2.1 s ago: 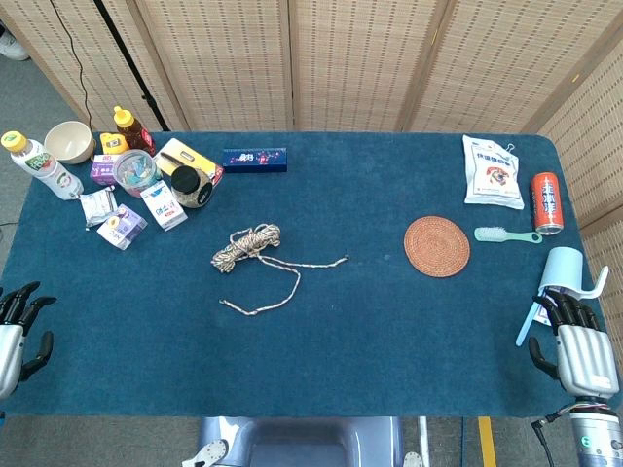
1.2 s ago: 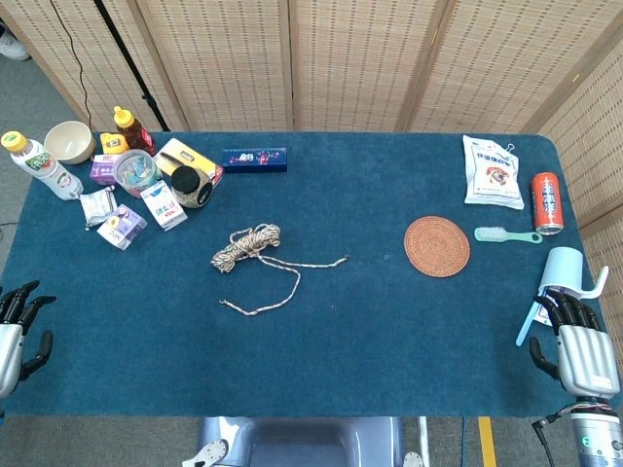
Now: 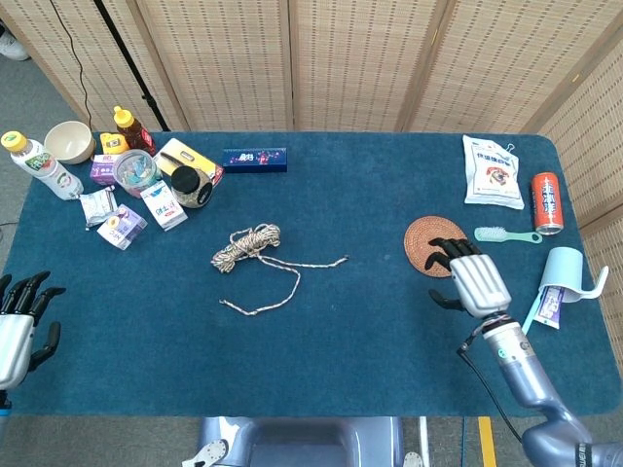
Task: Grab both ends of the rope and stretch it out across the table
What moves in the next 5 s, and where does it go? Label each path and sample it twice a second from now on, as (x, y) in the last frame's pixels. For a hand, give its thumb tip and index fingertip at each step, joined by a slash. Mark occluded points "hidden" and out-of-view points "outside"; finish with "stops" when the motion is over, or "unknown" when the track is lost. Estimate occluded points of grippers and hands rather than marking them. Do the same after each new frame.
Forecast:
left robot hand: (56, 323)/(65, 290) (54, 319)/(63, 286) (50, 318)/(58, 285) (44, 319)/(53, 286) (38, 320)/(46, 287) (34, 320)/(42, 287) (30, 321)/(38, 288) (26, 322)/(34, 289) (25, 322)/(33, 289) (35, 319)/(45, 287) (79, 315)/(92, 287)
right robot hand: (431, 291)/(426, 268) (395, 276)/(391, 258) (379, 270)/(374, 251) (365, 265)/(359, 250) (351, 265)/(346, 252) (343, 265)/(339, 255) (339, 267)/(335, 257) (337, 267)/(334, 258) (337, 266)/(334, 259) (341, 264)/(339, 257) (356, 265)/(354, 257)

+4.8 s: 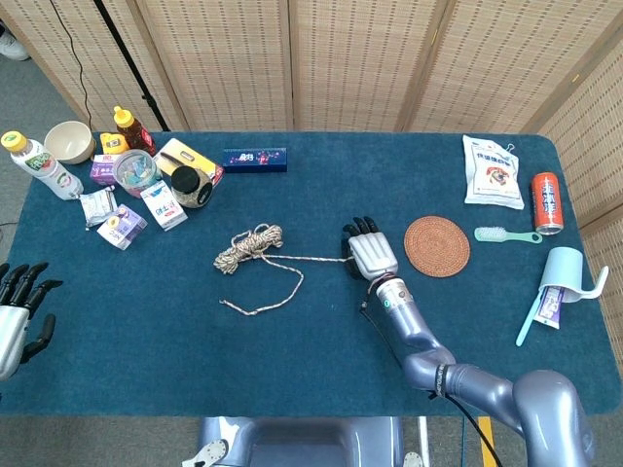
beige braided rope bundle: (262, 256) (275, 259) (283, 261) (283, 261) (284, 261) stops
left robot hand: (51, 315)/(62, 283) (121, 315)/(135, 293) (179, 312)/(195, 298) (210, 307)/(223, 296) (222, 306)/(235, 293) (231, 307)/(243, 292) stops
right robot hand: (349, 263)/(347, 255) (367, 269)/(365, 261) (378, 273)/(377, 265) (378, 273)/(377, 265) (379, 272)/(378, 264) (381, 271)/(380, 264) stops

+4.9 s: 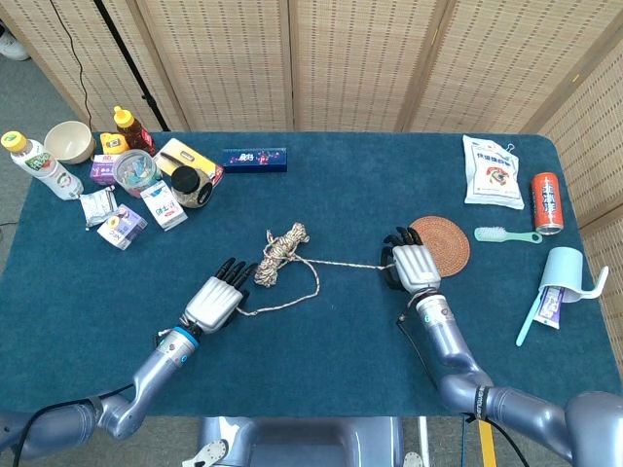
beige braided rope bundle: (288, 261) (289, 261) (293, 261) (296, 260) (292, 261) (289, 261) (287, 245) (288, 250) stops
left robot hand: (237, 309)/(247, 295) (227, 305)/(238, 291) (207, 297)/(215, 284) (165, 287)/(170, 274) (128, 280)/(132, 267) (110, 268)/(113, 255) (89, 258)/(91, 244) (68, 252)/(69, 240) (48, 250)/(50, 238) (66, 244)/(68, 233) (124, 241)/(126, 230)
right robot hand: (385, 270)/(384, 263) (388, 268)/(387, 260) (396, 264)/(394, 256) (413, 259)/(411, 251) (434, 254)/(433, 247) (457, 250)/(456, 243) (480, 247)/(479, 240) (489, 248)/(488, 241) (494, 249)/(493, 242) (480, 252)/(480, 245) (451, 255)/(450, 247)

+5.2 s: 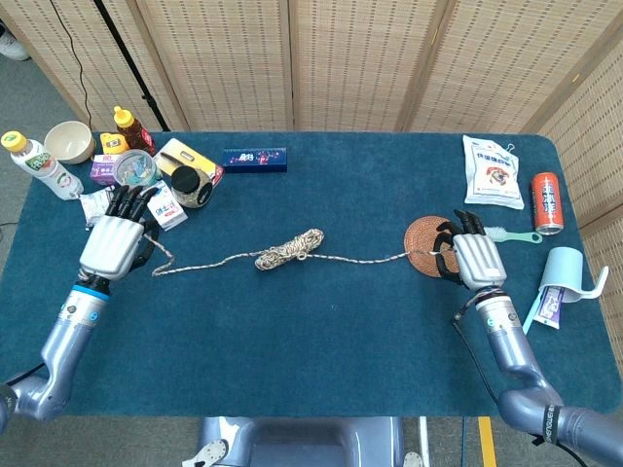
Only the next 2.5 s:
left robot hand: (151, 241)/(154, 231) (194, 256)/(203, 235) (189, 279)/(204, 215) (136, 286)/(140, 217) (80, 313)/(73, 244) (55, 340)/(43, 272)
right robot hand: (438, 256)/(436, 248) (417, 260)/(413, 243) (425, 269)/(423, 212) (456, 269)/(457, 214) (490, 286)/(492, 241) (510, 302)/(515, 262)

